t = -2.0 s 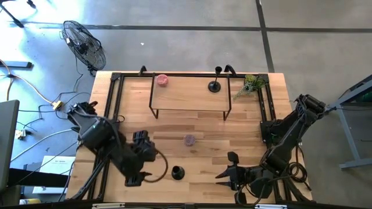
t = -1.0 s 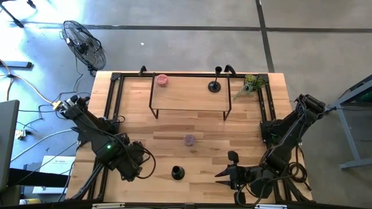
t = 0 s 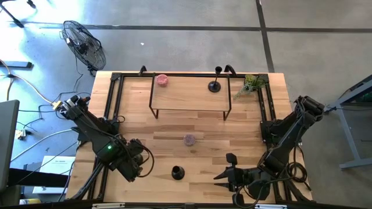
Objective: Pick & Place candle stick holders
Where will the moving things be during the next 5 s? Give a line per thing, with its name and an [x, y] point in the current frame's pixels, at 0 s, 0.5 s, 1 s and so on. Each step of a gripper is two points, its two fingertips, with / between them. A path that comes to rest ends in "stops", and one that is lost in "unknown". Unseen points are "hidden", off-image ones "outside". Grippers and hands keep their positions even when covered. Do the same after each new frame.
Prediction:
robot's left gripper: [127, 149]/[134, 164] [118, 148]/[126, 163] [124, 149]/[130, 165] [126, 146]/[132, 161] [123, 144]/[129, 159] [128, 148]/[133, 164] [131, 148]/[135, 163] [132, 152]/[133, 159] [131, 155]/[131, 159] [131, 157]/[131, 161] [135, 153]/[135, 158]
robot's right gripper: [215, 185]/[214, 181] [215, 185]/[214, 181] [215, 185]/[214, 180] [215, 186]/[214, 181] [215, 185]/[214, 181] [215, 185]/[214, 181] [215, 185]/[214, 181] [215, 185]/[214, 181] [215, 185]/[214, 181] [209, 178]/[209, 173] [199, 185]/[198, 181]

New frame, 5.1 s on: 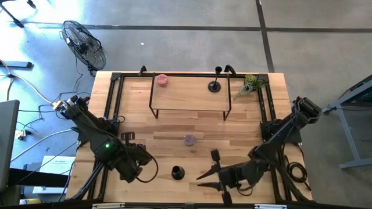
black candlestick holder: hidden [145, 156] [152, 149] [168, 146] [175, 149] [170, 146] [167, 145] [169, 148] [172, 150] [175, 151] [179, 149]
robot's left gripper: [136, 153]/[136, 157] [141, 150]/[141, 155] [147, 144]/[146, 149] [162, 140]/[162, 145] [173, 145]/[171, 150] [174, 144]/[172, 150] [173, 143]/[171, 148] [174, 144]/[172, 149] [187, 141]/[184, 156] [187, 140]/[185, 156] [170, 133]/[175, 152]
robot's right gripper: [197, 185]/[196, 180] [193, 185]/[189, 176] [182, 155]/[183, 146] [176, 151]/[177, 143] [177, 149]/[177, 141] [173, 150]/[174, 142] [156, 148]/[156, 144] [162, 147]/[162, 147] [166, 149]/[166, 148] [170, 149]/[170, 149] [174, 148]/[174, 148]

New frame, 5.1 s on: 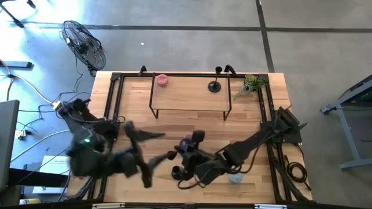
black candlestick holder: [180, 149] [206, 134] [241, 99] [238, 89] [227, 91] [218, 89] [215, 89] [216, 90] stops
robot's left gripper: [166, 132]/[172, 150] [133, 115]/[144, 132] [125, 100]/[133, 116] [126, 99]/[133, 113] [132, 109]/[138, 121] [137, 115]/[142, 126] stops
robot's right gripper: [175, 147]/[175, 147] [200, 138]/[200, 138] [235, 93]/[235, 93] [235, 82]/[235, 82] [221, 89]/[221, 89] [211, 85]/[211, 85] [209, 88]/[209, 88] [210, 89]/[210, 89] stops

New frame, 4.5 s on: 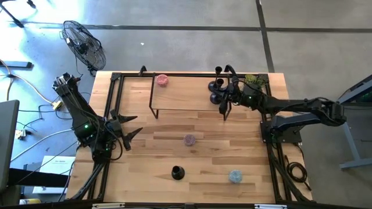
robot's right gripper: [211, 90]/[211, 90] [212, 90]/[212, 90] [213, 89]/[213, 89] [214, 88]/[214, 88] [215, 87]/[215, 87] [214, 90]/[214, 89] [212, 90]/[214, 87] [211, 92]/[214, 86] [211, 88]/[214, 82] [211, 87]/[214, 80] [211, 84]/[215, 78]

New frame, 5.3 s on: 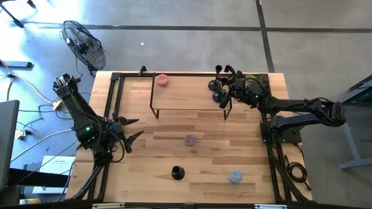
robot's right gripper: [211, 84]/[215, 78] [212, 84]/[215, 76] [214, 81]/[217, 74] [230, 87]/[231, 78] [237, 107]/[234, 97] [236, 109]/[233, 99] [237, 113]/[234, 103] [231, 99]/[230, 90] [231, 102]/[229, 93] [230, 104]/[228, 91] [230, 105]/[228, 91]

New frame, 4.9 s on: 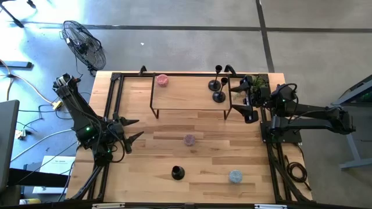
robot's right gripper: [230, 105]/[228, 90] [231, 117]/[227, 102] [224, 120]/[224, 105] [226, 138]/[230, 125] [231, 156]/[242, 149] [230, 174]/[241, 167] [231, 180]/[242, 173] stops

